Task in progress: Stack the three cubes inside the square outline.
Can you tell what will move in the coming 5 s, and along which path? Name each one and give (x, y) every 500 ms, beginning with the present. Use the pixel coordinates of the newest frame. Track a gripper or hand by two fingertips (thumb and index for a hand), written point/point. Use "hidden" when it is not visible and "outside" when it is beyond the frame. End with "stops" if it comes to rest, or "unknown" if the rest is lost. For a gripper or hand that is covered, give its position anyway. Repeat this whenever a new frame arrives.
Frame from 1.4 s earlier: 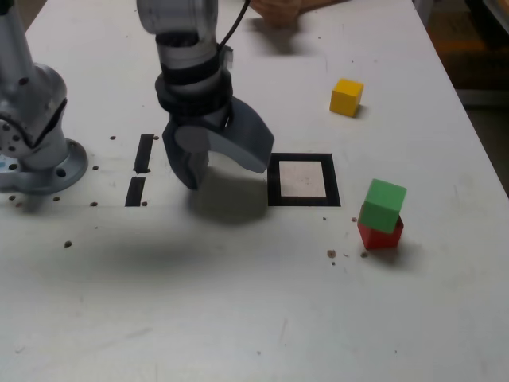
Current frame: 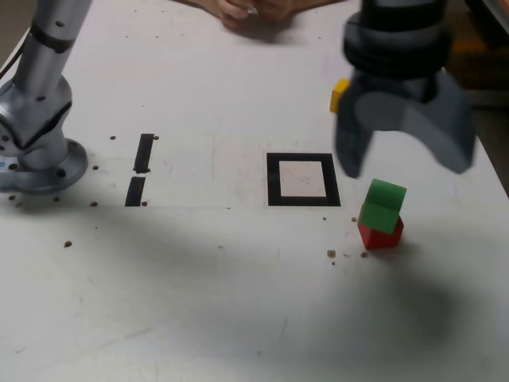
green cube: (383, 206) (383, 206) (381, 206) (377, 205) (374, 205) (308, 219) (286, 217) stops
hand on the right: (254, 3)/(259, 11) (250, 3)/(256, 10) (247, 2)/(255, 10) stops
gripper: (451, 189)/(362, 165) (433, 219)/(353, 190) (418, 240)/(347, 211) (355, 217)/(349, 215) (332, 193)/(332, 193) (349, 190)/(349, 190) (418, 201)/(349, 184) (416, 220)/(336, 203) (428, 223)/(348, 209) (420, 237)/(346, 224) (382, 237)/(357, 234)

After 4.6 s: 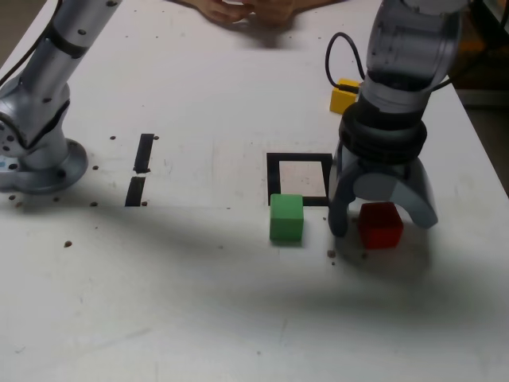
red cube: (380, 225) (376, 222) (356, 207) (319, 172) (295, 156) (301, 169) (307, 173) stops
gripper: (416, 237)/(346, 225) (380, 236)/(366, 234) (337, 210)/(337, 210) (287, 136)/(287, 136) (279, 160)/(279, 160) (292, 179)/(292, 179) (317, 184)/(295, 182) (333, 183)/(276, 176) (319, 124)/(256, 112) (347, 76)/(284, 55) (357, 79)/(302, 55)

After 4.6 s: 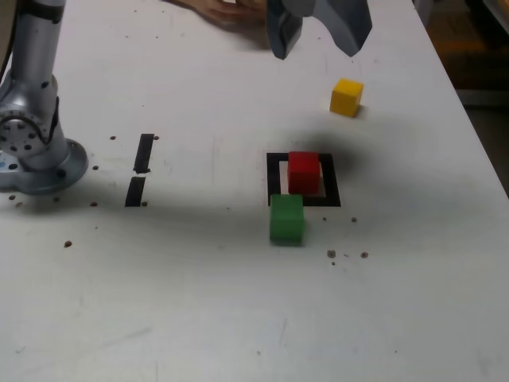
yellow cube: (347, 97) (347, 97) (347, 97) (347, 97) (346, 98) (336, 93) (321, 85) (309, 85) (309, 113) (309, 142) (310, 153)
hand on the left: (251, 9)/(251, 17) (251, 9)/(250, 17) (249, 8)/(247, 17) (248, 8)/(248, 17) (247, 8)/(247, 17) (246, 8)/(245, 17) (245, 9)/(241, 17) (243, 9)/(238, 17) (236, 6)/(233, 15) (230, 3)/(228, 13) (224, 2)/(223, 13)
gripper: (351, 75)/(289, 53) (359, 82)/(305, 58) (371, 105)/(318, 82) (374, 119)/(322, 98) (362, 122)/(324, 106) (342, 119)/(333, 116) (328, 93)/(322, 91) (297, 97)/(289, 95) (298, 138)/(290, 137) (309, 161)/(298, 160) (327, 175)/(290, 169)

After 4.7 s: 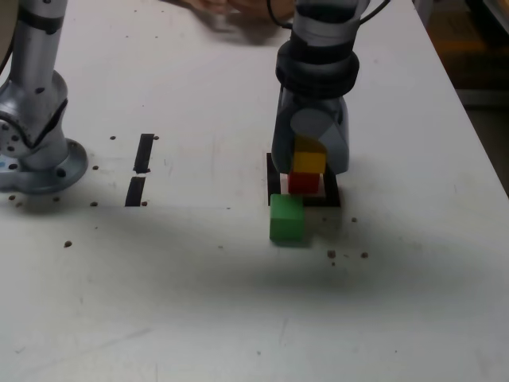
green cube: (286, 217) (286, 217) (286, 217) (286, 217) (286, 217) (286, 217) (286, 217) (286, 217) (286, 217) (283, 217) (267, 189)
hand on the right: (230, 2)/(240, 11) (228, 2)/(240, 12) (227, 3)/(241, 12) (226, 3)/(240, 13) (224, 3)/(237, 12) (223, 3)/(235, 12) (224, 2)/(240, 10) (216, 2)/(229, 10) stops
gripper: (311, 167)/(296, 165) (337, 177)/(288, 169) (348, 171)/(291, 162) (344, 140)/(273, 132) (317, 188)/(236, 176) (323, 236)/(246, 223) (318, 250)/(246, 234) (298, 242)/(247, 230) (272, 243)/(259, 240) (276, 249)/(263, 247) (256, 227)/(243, 225)

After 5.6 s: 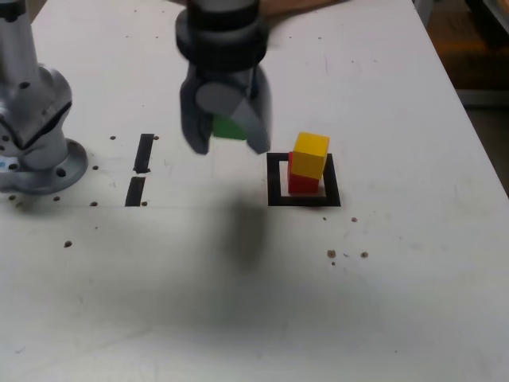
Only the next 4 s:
green cube: (231, 117) (262, 121) (293, 124) (317, 130) (323, 135) stops
hand on the right: outside outside outside (238, 2)/(247, 10) (237, 2)/(247, 9) outside (240, 2)/(249, 12) (235, 2)/(245, 11) (226, 2)/(239, 11)
gripper: (228, 144)/(214, 142) (294, 130)/(280, 127) (308, 145)/(291, 142) (340, 162)/(297, 154) (350, 159)/(292, 149) (365, 113)/(287, 107) (268, 89)/(192, 78) (229, 141)/(159, 131) (238, 172)/(171, 164)

